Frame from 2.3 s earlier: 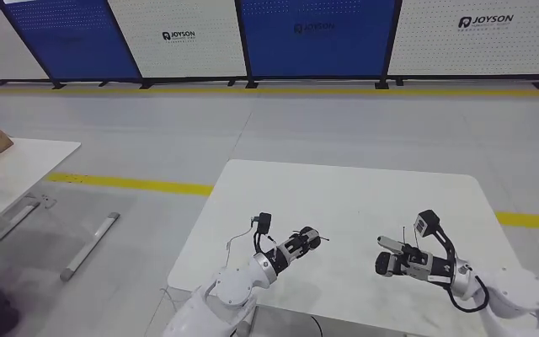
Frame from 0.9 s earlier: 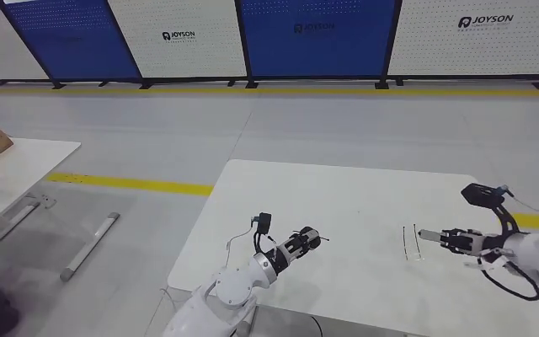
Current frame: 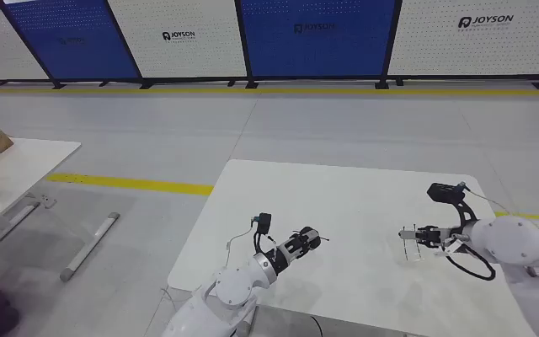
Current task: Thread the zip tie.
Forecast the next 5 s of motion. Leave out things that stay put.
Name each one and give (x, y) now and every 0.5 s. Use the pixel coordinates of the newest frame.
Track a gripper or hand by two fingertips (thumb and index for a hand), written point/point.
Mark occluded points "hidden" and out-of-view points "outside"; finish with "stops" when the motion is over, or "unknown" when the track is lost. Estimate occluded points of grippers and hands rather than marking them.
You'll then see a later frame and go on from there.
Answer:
robot's right gripper: (399, 235)/(448, 242) (385, 250)/(425, 250) (384, 246)/(425, 249) (387, 237)/(432, 245) (391, 235)/(438, 238) (397, 238)/(427, 242) (394, 240)/(421, 244) (394, 241)/(418, 244) (396, 242)/(413, 245) (396, 243)/(409, 244) (402, 242)/(402, 242)

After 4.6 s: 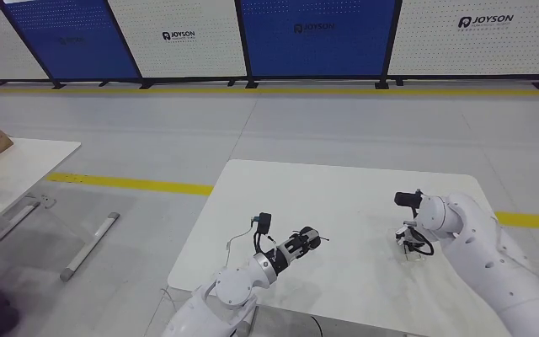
black zip tie: (405, 243) (405, 241) (412, 234) (415, 224) (408, 209) (402, 209) (398, 210) (398, 210) (397, 209) (388, 208) (384, 209)
robot's right gripper: (396, 243)/(409, 245) (401, 242)/(402, 242) (412, 231)/(413, 231) (415, 228)/(415, 228) (403, 205)/(403, 205) (393, 206)/(393, 206) (393, 206)/(393, 206) (393, 206)/(393, 206) (393, 205)/(393, 205) (380, 204)/(381, 204) (380, 204)/(381, 204)

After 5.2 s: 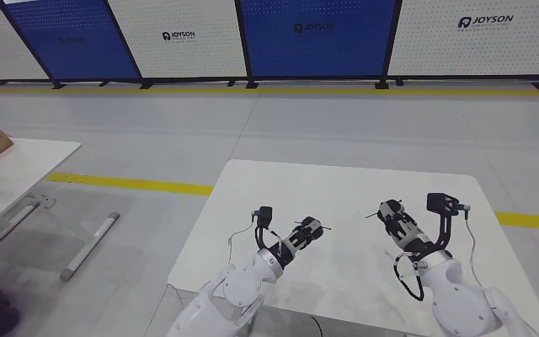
black zip tie: (384, 209) (385, 211) (366, 220) (354, 219) (355, 217) (353, 217) (351, 217) (349, 218) (348, 220) (345, 221) (340, 223)
robot's right gripper: (380, 204)/(381, 204) (382, 205)/(383, 205) (363, 215)/(364, 215) (350, 214)/(350, 214) (351, 212)/(351, 212) (347, 214)/(348, 214) (348, 212)/(349, 212) (344, 214)/(345, 214) (348, 214)/(349, 214) (345, 214)/(345, 214) (336, 218)/(337, 218)

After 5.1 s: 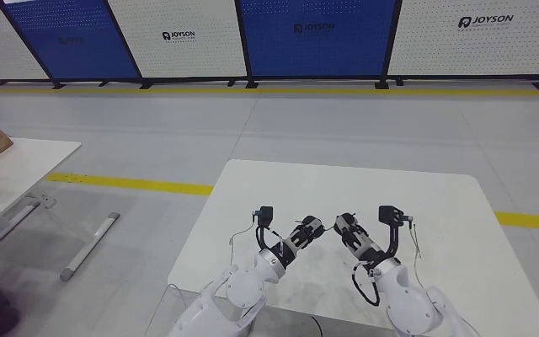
robot's left gripper: (321, 218)/(321, 218) (321, 218)/(321, 218) (321, 218)/(321, 218) (321, 218)/(321, 218) (321, 218)/(321, 218) (321, 218)/(321, 218) (322, 217)/(322, 216) (325, 216)/(325, 216) (322, 221)/(330, 216) (324, 222)/(330, 220) (332, 223)/(332, 223)

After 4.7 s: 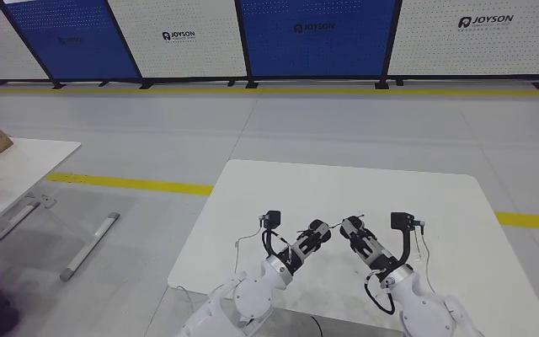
black zip tie: (315, 228) (315, 228) (316, 228) (316, 228) (318, 228) (320, 228) (318, 227) (318, 227) (322, 229) (324, 227) (325, 224)
robot's right gripper: (342, 220)/(342, 220) (339, 223)/(340, 223) (338, 221)/(345, 223) (339, 219)/(349, 221) (341, 219)/(342, 219) (339, 222)/(339, 222) (340, 221)/(352, 222) (346, 219)/(350, 220) (345, 221)/(345, 221) (348, 221)/(348, 221) (354, 219)/(354, 219)

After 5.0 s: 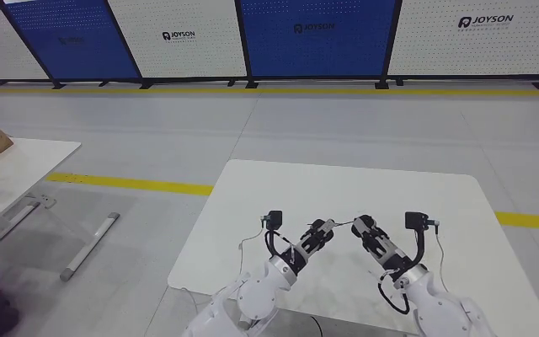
black zip tie: (325, 224) (324, 227) (321, 221) (318, 216) (319, 215) (320, 214) (325, 216) (327, 219) stops
black zip tie: (344, 223) (342, 225) (342, 217) (342, 209) (341, 208) (344, 208) (349, 210) (353, 213) (355, 216) stops
robot's left gripper: (328, 223)/(336, 218) (331, 222)/(332, 222) (324, 209)/(324, 209) (324, 209)/(324, 209) (324, 208)/(324, 208) (325, 207)/(325, 207) (332, 209)/(332, 209) (333, 212)/(334, 212) (335, 216)/(336, 216) stops
robot's right gripper: (354, 219)/(354, 219) (351, 220)/(352, 220) (353, 223)/(374, 228) (349, 227)/(378, 231) (342, 237)/(373, 231) (334, 241)/(367, 229) (339, 231)/(368, 223) (338, 228)/(356, 222) (337, 226)/(352, 220) (342, 221)/(344, 221) (340, 224)/(340, 224)

